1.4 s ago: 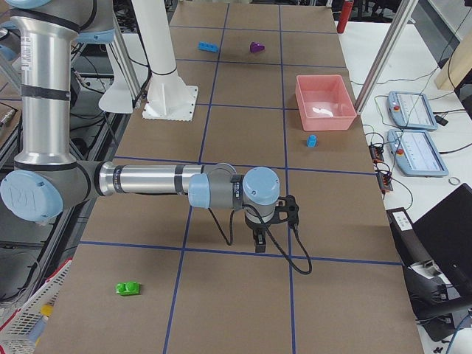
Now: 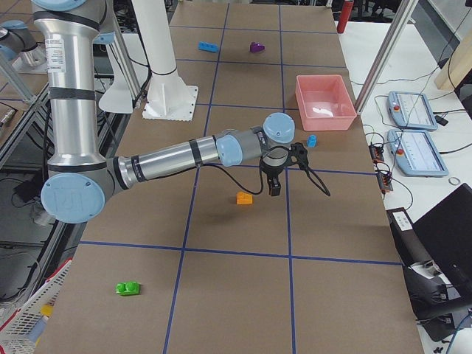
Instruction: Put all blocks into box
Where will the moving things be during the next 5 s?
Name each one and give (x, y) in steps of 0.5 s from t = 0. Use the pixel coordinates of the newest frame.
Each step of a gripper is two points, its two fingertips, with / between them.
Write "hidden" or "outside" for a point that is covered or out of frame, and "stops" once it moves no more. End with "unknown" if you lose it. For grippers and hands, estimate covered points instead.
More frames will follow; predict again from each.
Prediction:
orange block: (244, 198) (244, 198) (244, 198) (244, 198) (250, 190) (266, 166) (289, 132) (308, 104) (317, 87) (325, 79) (330, 84)
purple block: (257, 47) (257, 47) (257, 47) (257, 47) (257, 47) (257, 47) (257, 47) (256, 48) (256, 49) (260, 46) (270, 39)
robot's left gripper: outside outside/(272, 3) outside/(273, 3) outside/(274, 3) (274, 5)/(272, 11) (266, 20)/(268, 27) (258, 36)/(262, 43) (253, 44)/(258, 51) (252, 50)/(255, 54) (252, 48)/(253, 50) (260, 41)/(262, 43)
robot's right gripper: (267, 171)/(272, 193) (255, 170)/(259, 188) (245, 183)/(248, 201) (241, 189)/(244, 205) (244, 190)/(245, 197) (261, 171)/(261, 178) (288, 132)/(289, 140) (306, 101)/(307, 108) (317, 83)/(318, 89) (323, 74)/(325, 80) (328, 84)/(330, 89)

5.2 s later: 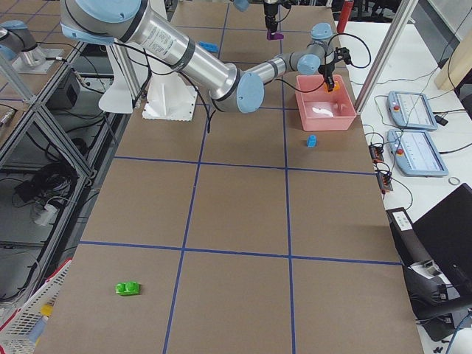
purple block: (275, 35) (294, 43) (313, 50) (332, 57) (332, 66) (331, 75) (331, 77) (330, 81) (330, 98) hidden hidden
small blue block: (311, 141) (311, 141) (311, 141) (311, 141) (311, 141) (311, 141) (311, 141) (311, 141) (311, 142) (322, 132) (330, 121)
robot's left gripper: (269, 39)/(271, 41) (284, 36)/(286, 38) (307, 44)/(310, 45) (326, 61)/(330, 63) (326, 74)/(330, 75) (325, 79)/(329, 81) (325, 80)/(328, 82) (324, 81)/(328, 83) (321, 78)/(330, 83) (321, 75)/(329, 81) (306, 53)/(310, 62)
robot's right gripper: (328, 86)/(330, 91) (332, 75)/(335, 87) (328, 95)/(335, 109) (321, 124)/(328, 138) (311, 137)/(318, 151) (312, 137)/(320, 150) (311, 133)/(319, 147) (308, 133)/(315, 145) (308, 137)/(313, 148) (315, 135)/(318, 141) (329, 114)/(331, 120)

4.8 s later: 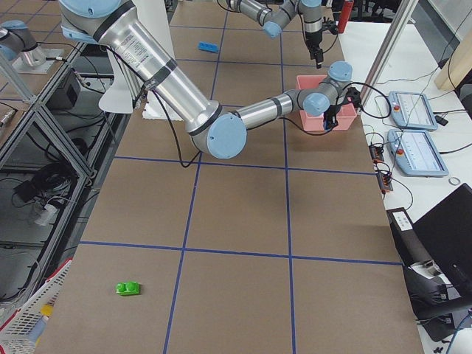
small blue block: (329, 125) (332, 112) (336, 98) (334, 98) (327, 106) (319, 115) stops
long blue block: (208, 47) (208, 47) (208, 47) (208, 47) (208, 47) (208, 47) (208, 47) (208, 47) (207, 42) (205, 38) (219, 35)
robot's left gripper: (313, 61)/(319, 69) (286, 35)/(287, 45) (258, 18)/(257, 28) (238, 15)/(236, 23) (225, 27)/(223, 34) (213, 38)/(211, 46) (212, 42)/(209, 50) (211, 44)/(208, 51) (209, 49)/(206, 54) (207, 44)/(205, 47) (209, 34)/(208, 36)
robot's right gripper: (325, 123)/(327, 129) (334, 98)/(336, 104) (335, 90)/(337, 95) (331, 95)/(332, 100) (328, 92)/(331, 101) (328, 83)/(331, 96) (311, 88)/(315, 100) (293, 114)/(298, 129) (280, 139)/(286, 155) (264, 170)/(272, 188) (238, 201)/(245, 223)

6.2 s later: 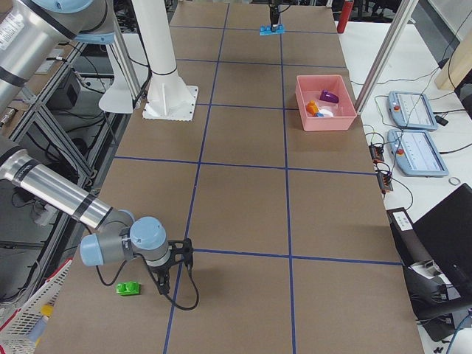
long blue block: (272, 30) (296, 44) (321, 57) (332, 75) (331, 97) (330, 112) stops
green block: (128, 288) (128, 288) (128, 288) (128, 290) (128, 292) (138, 289) (173, 274) (207, 259) (242, 234) (277, 183) (313, 131)
robot's left gripper: (273, 32)/(274, 34) (307, 39)/(309, 41) (329, 55)/(333, 57) (332, 73)/(335, 75) (326, 79)/(331, 83) (324, 78)/(332, 84) (325, 77)/(332, 82) (321, 75)/(328, 81) (319, 72)/(326, 78) (310, 55)/(315, 61) (292, 32)/(293, 40)
robot's right gripper: (166, 263)/(166, 288) (147, 269)/(145, 295) (132, 273)/(128, 300) (128, 277)/(124, 304) (128, 282)/(124, 303) (130, 287)/(129, 298) (145, 275)/(144, 285) (191, 258)/(191, 268) (252, 230)/(253, 240) (314, 165)/(316, 173) (327, 115)/(329, 121)

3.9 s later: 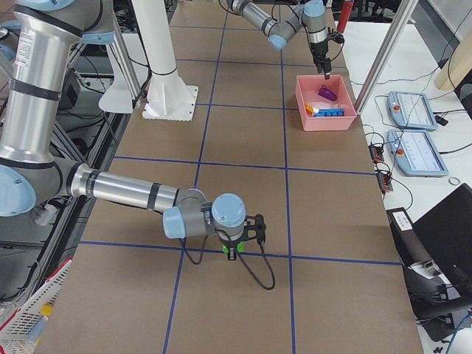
green block: (232, 248) (268, 196) (303, 145) (331, 103) (331, 94) (323, 100) (318, 106) stops
robot's left gripper: (320, 74)/(327, 80) (313, 61)/(318, 66) (298, 38)/(300, 46) (280, 18)/(278, 27) (273, 14)/(271, 23) (275, 8)/(274, 17) (275, 7)/(274, 16) (277, 4)/(276, 13) outside/(272, 3) outside/(260, 1) outside/(257, 2)
robot's right gripper: (233, 241)/(234, 250) (302, 184)/(304, 193) (325, 126)/(328, 133) (328, 99)/(330, 105) (330, 90)/(332, 95) (327, 90)/(329, 96) (329, 79)/(336, 89) (338, 93)/(349, 106) (332, 153)/(345, 172) (301, 206)/(312, 229) (277, 235)/(283, 261)

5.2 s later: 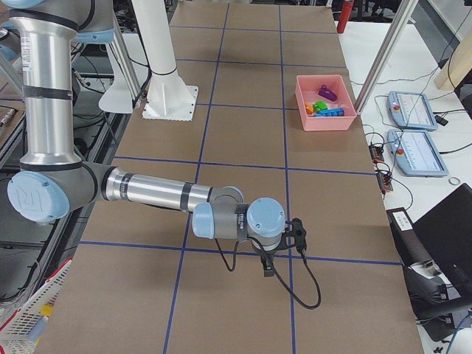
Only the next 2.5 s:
robot's right gripper: (265, 239)/(269, 267) (255, 230)/(258, 258) (259, 218)/(262, 245) stops

